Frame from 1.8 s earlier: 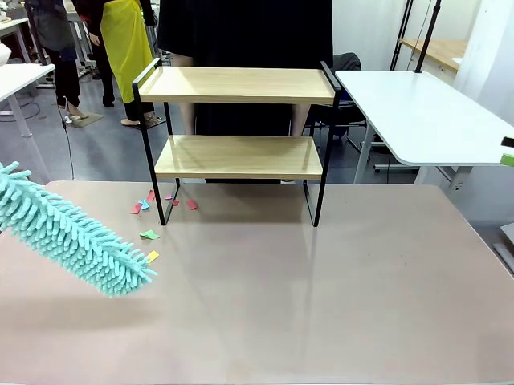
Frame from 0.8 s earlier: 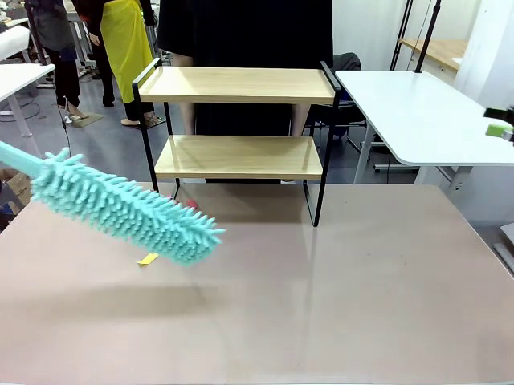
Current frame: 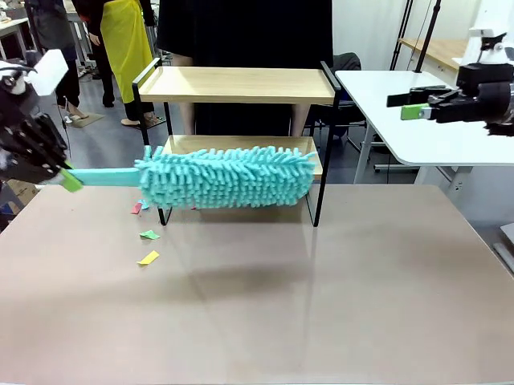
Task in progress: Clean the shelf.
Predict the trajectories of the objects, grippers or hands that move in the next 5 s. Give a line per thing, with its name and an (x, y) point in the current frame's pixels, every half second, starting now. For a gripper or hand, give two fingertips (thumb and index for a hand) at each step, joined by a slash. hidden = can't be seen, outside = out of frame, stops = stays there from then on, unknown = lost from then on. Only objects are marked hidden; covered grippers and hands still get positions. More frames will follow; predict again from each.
turquoise microfiber duster: (201, 177) (243, 193) (240, 198) stops
robot's left gripper: (80, 188)/(82, 183) (123, 213)/(126, 208) (122, 216)/(125, 210) (122, 216)/(125, 211) (122, 216)/(125, 211) (122, 216)/(125, 210) (122, 216)/(125, 210) (122, 216)/(125, 210) (122, 216)/(125, 211) (122, 216)/(124, 211) (107, 227)/(122, 195)
robot's right gripper: (387, 104)/(401, 112) (362, 128)/(382, 132) (361, 137)/(381, 143) (345, 135)/(365, 148) (315, 166)/(330, 190) (311, 177)/(323, 204) (309, 184)/(321, 209) (306, 193)/(308, 197) (306, 193)/(309, 199) (307, 195)/(309, 199) (307, 198)/(309, 202)

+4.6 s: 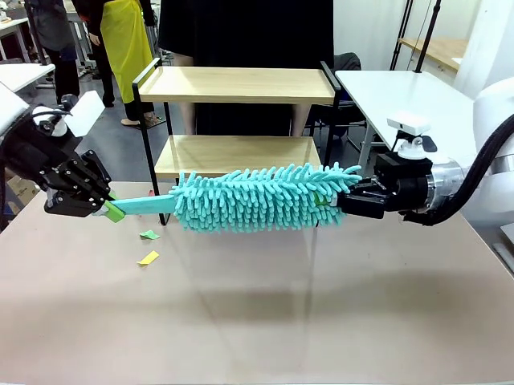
turquoise microfiber duster: (239, 200) (239, 202) (238, 205) (238, 207) (246, 131) (310, 22) (418, 1) (454, 21) (454, 82) (449, 98) (446, 107)
robot's left gripper: (117, 221)/(125, 204) (107, 224)/(121, 196) (59, 192)/(78, 165) outside/(14, 168) stops
robot's right gripper: (307, 196)/(309, 200) (307, 198)/(309, 202) (307, 198)/(309, 201) (307, 198)/(310, 201) (313, 169)/(315, 173) (379, 33)/(379, 35) outside (504, 39)/(499, 38) (489, 102)/(484, 101) (478, 118)/(473, 117) (478, 118)/(473, 117)

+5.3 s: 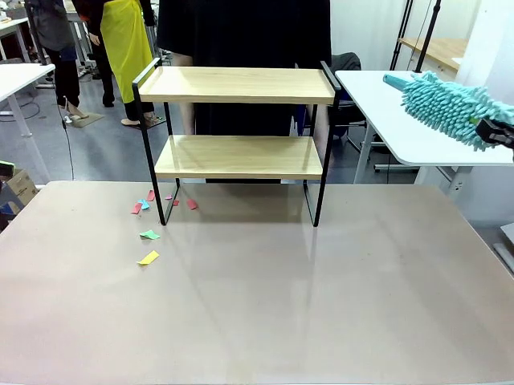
turquoise microfiber duster: (446, 107) (446, 107) (445, 106) (445, 106) (445, 104) (446, 101) (447, 100) (451, 99) (417, 117) (314, 151) hidden
hand on the right: (316, 157)/(320, 168) (403, 90)/(391, 114) (419, 77)/(402, 99) (417, 78)/(399, 97) (415, 76)/(399, 96) (413, 74)/(398, 94) (413, 75)/(398, 95) (412, 80)/(400, 99) (385, 98)/(378, 113) (309, 132)/(311, 142) outside
robot's right gripper: (478, 118)/(473, 117) (478, 118)/(473, 117) (478, 117)/(473, 117) (487, 120)/(467, 117) (503, 104)/(481, 97) outside outside outside stops

